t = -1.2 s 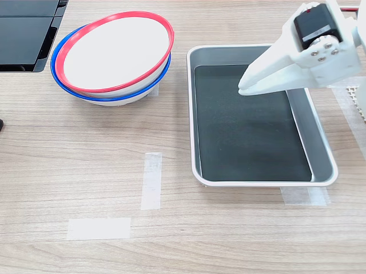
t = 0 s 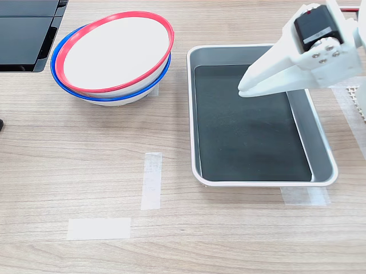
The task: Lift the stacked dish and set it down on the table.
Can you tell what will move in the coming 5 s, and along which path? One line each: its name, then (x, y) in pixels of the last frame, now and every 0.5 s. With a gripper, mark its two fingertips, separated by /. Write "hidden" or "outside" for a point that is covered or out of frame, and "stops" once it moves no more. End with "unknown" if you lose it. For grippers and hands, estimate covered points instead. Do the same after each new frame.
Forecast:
red-rimmed white bowl: (114, 54) (114, 54) (114, 54) (114, 54) (112, 53) (101, 43) (69, 28) (38, 12) (39, 41) (61, 100) (83, 158)
white robot gripper: (239, 88)/(240, 94) (209, 67)/(219, 76) (180, 46)/(198, 58) (161, 34)/(180, 49) (160, 35)/(169, 51) (157, 33)/(164, 48) outside outside outside outside (157, 121)/(166, 126)

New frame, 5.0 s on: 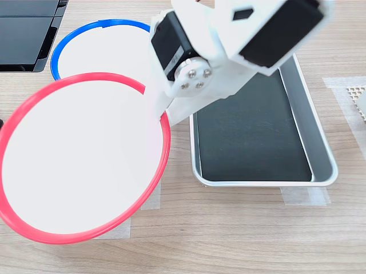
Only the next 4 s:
red-rimmed white bowl: (83, 158) (93, 166) (100, 172) (101, 175) stops
white robot gripper: (157, 121)/(166, 126) (161, 132)/(170, 136) (164, 141)/(173, 145) (168, 148)/(176, 152) (164, 145)/(177, 149) (171, 132)/(184, 135) (189, 116)/(198, 119) (210, 101)/(215, 105) (231, 85)/(233, 91)

